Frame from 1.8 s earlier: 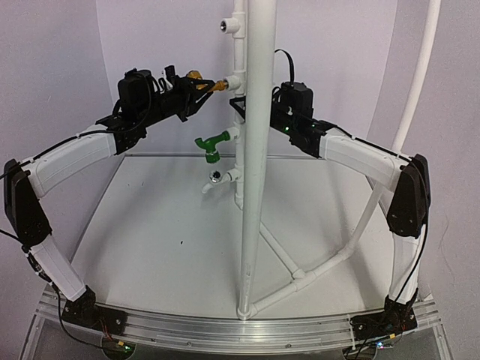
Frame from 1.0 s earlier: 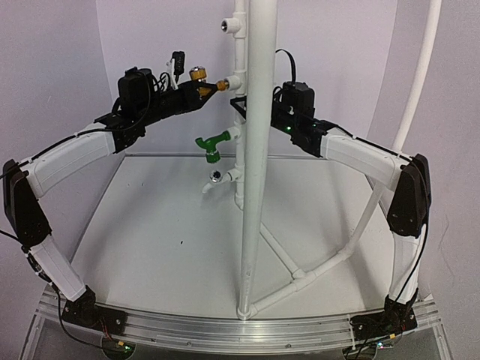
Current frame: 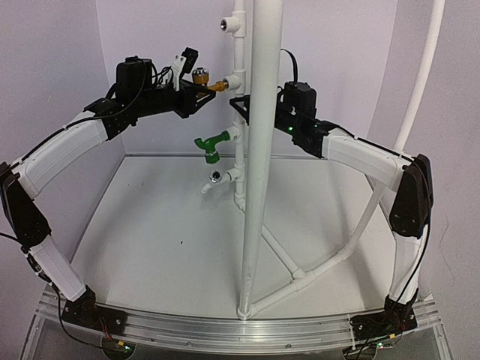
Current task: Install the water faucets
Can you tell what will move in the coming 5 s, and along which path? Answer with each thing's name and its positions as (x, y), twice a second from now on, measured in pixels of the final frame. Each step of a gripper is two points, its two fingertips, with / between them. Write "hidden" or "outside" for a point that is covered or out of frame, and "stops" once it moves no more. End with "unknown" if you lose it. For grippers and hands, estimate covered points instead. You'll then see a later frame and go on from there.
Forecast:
orange faucet: (205, 84) (199, 94) (194, 87) (198, 88) (200, 86) (201, 87) (204, 84) stops
left gripper: (216, 94)/(211, 88) (211, 99)/(207, 99) (202, 87)/(201, 94) (203, 84)/(204, 96) (205, 82)/(206, 93) (206, 82)/(207, 94) (210, 80)/(210, 92) (210, 82)/(211, 93) (211, 82)/(211, 93) (213, 80)/(213, 92) (215, 83)/(215, 94)

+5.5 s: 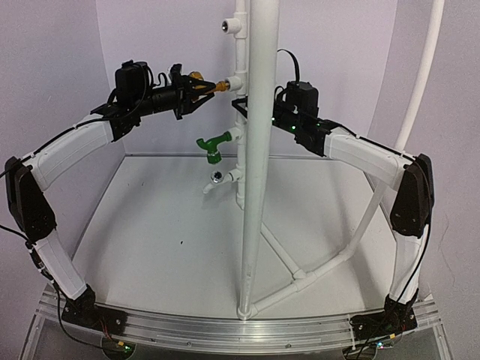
left gripper: (216, 85)/(215, 94) (217, 88)/(214, 95) (217, 91)/(211, 91) (214, 93)/(209, 89) (212, 104)/(200, 92) (205, 114)/(183, 101) (188, 70)/(171, 84) (195, 61)/(180, 81) (198, 58)/(186, 77) (200, 63)/(188, 79) (200, 74)/(188, 86)
right gripper: (232, 102)/(238, 101) (232, 102)/(238, 101) (231, 102)/(237, 101) (229, 102)/(235, 100) (229, 101)/(235, 100) (229, 101)/(235, 100) (229, 101)/(235, 100) (229, 101)/(235, 100) (229, 101)/(235, 99) (225, 107)/(235, 104) (219, 120)/(237, 114)

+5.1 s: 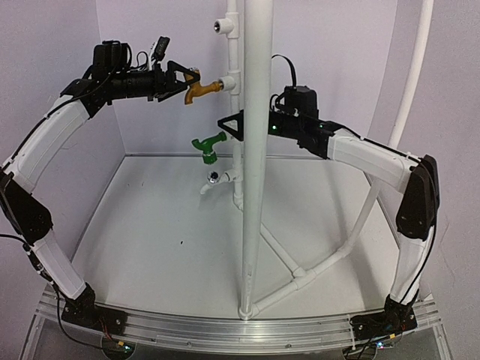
white pipe frame: (277, 148) (279, 148) (280, 148) (290, 146) (316, 141) (313, 140) (317, 140) (319, 140) (319, 139) (309, 139) (305, 139)
left gripper: (200, 76)/(187, 87) (200, 78)/(186, 88) (199, 83)/(185, 88) (200, 85)/(186, 88) (206, 86)/(193, 85) (210, 89)/(201, 85) (208, 89)/(202, 86) (210, 90)/(203, 86) (211, 92)/(202, 85) (207, 102)/(194, 86) (203, 98)/(185, 86)
right gripper: (217, 122)/(237, 116) (255, 206)/(257, 197) (267, 248)/(280, 241) (273, 250)/(286, 244) (281, 240)/(289, 237) (279, 238)/(287, 236) stops

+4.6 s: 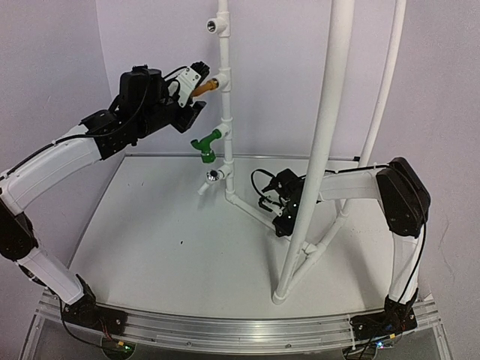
white pipe frame: (307, 139) (305, 139) (304, 139) (302, 138) (297, 138) (292, 137) stops
left gripper: (206, 103)/(192, 86) (202, 96)/(185, 86) (201, 89)/(189, 85) (207, 86)/(197, 87) (208, 83)/(201, 87) (205, 82)/(200, 89) (201, 80)/(199, 91) (202, 79)/(201, 90) (205, 79)/(202, 89) (206, 81)/(200, 87) (208, 85)/(199, 85)

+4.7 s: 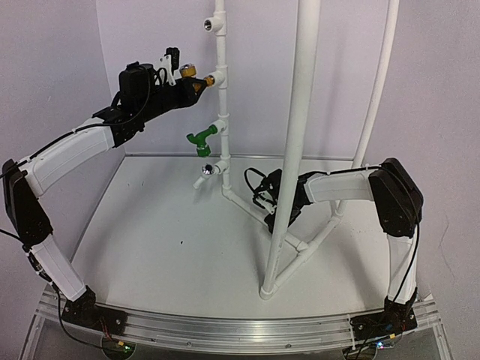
orange faucet: (194, 80) (198, 83) (202, 87) (214, 107) (193, 64) (168, 79) (181, 88) (187, 83) stops
white pipe frame: (289, 137) (289, 137) (289, 137) (287, 137) (287, 137) (287, 137) (287, 137) (284, 137) (281, 137) (276, 136) (273, 136)
left gripper: (207, 83)/(199, 86) (208, 88)/(199, 84) (209, 94)/(202, 85) (220, 114)/(214, 102) (204, 66)/(197, 69) (178, 78)/(174, 87) (189, 85)/(187, 96) (193, 80)/(193, 91) stops

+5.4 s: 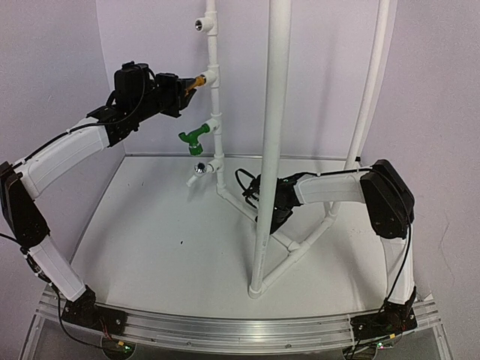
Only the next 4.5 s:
orange faucet: (188, 83) (188, 83) (188, 80) (187, 78) (190, 78) (194, 80) (195, 83) (201, 89) (195, 90) (162, 78)
left gripper: (195, 79)/(197, 90) (197, 79)/(196, 89) (198, 78)/(195, 87) (199, 79)/(194, 85) (201, 82)/(193, 82) (202, 86)/(194, 80) (201, 89)/(195, 80) (209, 96)/(201, 87) (205, 94)/(196, 90) (174, 78)/(169, 85)

